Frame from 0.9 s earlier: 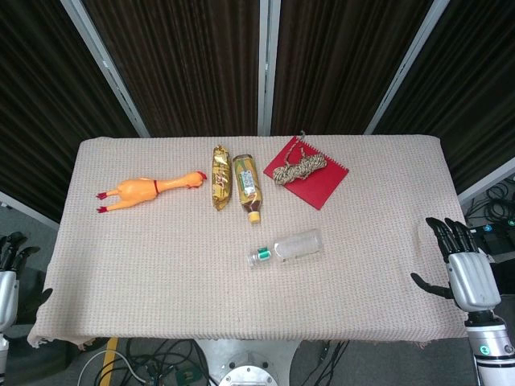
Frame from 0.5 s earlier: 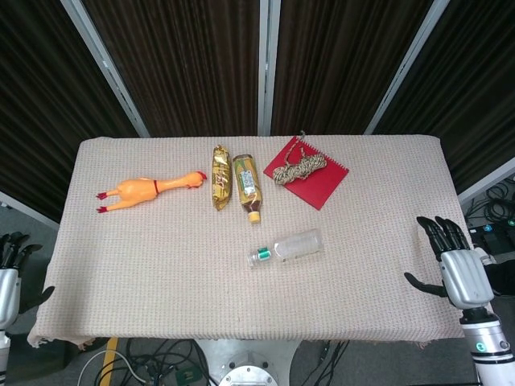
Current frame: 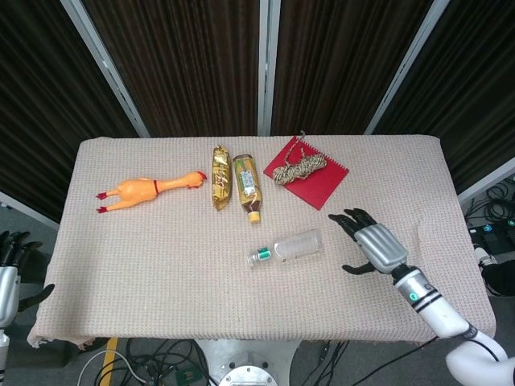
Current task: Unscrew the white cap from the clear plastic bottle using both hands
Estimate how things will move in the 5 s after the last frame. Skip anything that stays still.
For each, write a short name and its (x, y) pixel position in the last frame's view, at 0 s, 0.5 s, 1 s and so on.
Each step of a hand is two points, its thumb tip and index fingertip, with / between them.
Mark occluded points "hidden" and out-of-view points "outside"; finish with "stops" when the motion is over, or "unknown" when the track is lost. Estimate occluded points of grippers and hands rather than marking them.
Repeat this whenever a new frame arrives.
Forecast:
clear plastic bottle: (291, 246) (291, 246) (291, 246) (287, 239) (277, 238) (270, 241) (266, 243) (264, 245) stops
white bottle cap: (252, 260) (252, 260) (252, 260) (245, 241) (233, 236) (225, 239) (222, 242) (221, 245) (219, 245) stops
left robot hand: (54, 285)/(42, 244) (52, 283)/(40, 241) (56, 279)/(44, 236) (121, 259)/(122, 217) (177, 253)/(186, 211) (208, 251)/(220, 210) (217, 255)/(230, 214) (217, 257)/(230, 216) stops
right robot hand: (343, 267)/(329, 216) (303, 261)/(281, 220) (297, 256)/(286, 234) (291, 250)/(285, 226) (280, 249)/(274, 223) (273, 252)/(266, 225) (270, 254)/(263, 227) (269, 255)/(262, 229) stops

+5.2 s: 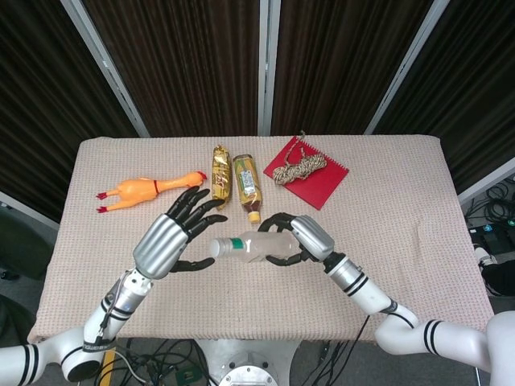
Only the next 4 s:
clear plastic bottle: (262, 246) (258, 248) (264, 245) (264, 245) (263, 246) (265, 245) (277, 241) (299, 237) (291, 245)
white bottle cap: (216, 248) (215, 249) (218, 246) (218, 247) (217, 249) (216, 248) (202, 244) (176, 251) (179, 261)
left robot hand: (213, 260)/(227, 219) (216, 261)/(229, 220) (209, 263)/(221, 229) (210, 258)/(220, 234) (212, 257)/(219, 239) (211, 257)/(218, 239) (196, 254)/(203, 235) (171, 257)/(179, 239) (159, 254)/(165, 220)
right robot hand: (266, 257)/(258, 231) (265, 258)/(257, 232) (268, 257)/(261, 229) (268, 257)/(260, 230) (267, 257)/(259, 231) (270, 256)/(262, 229) (283, 252)/(276, 225) (307, 248)/(301, 222) (300, 256)/(289, 229)

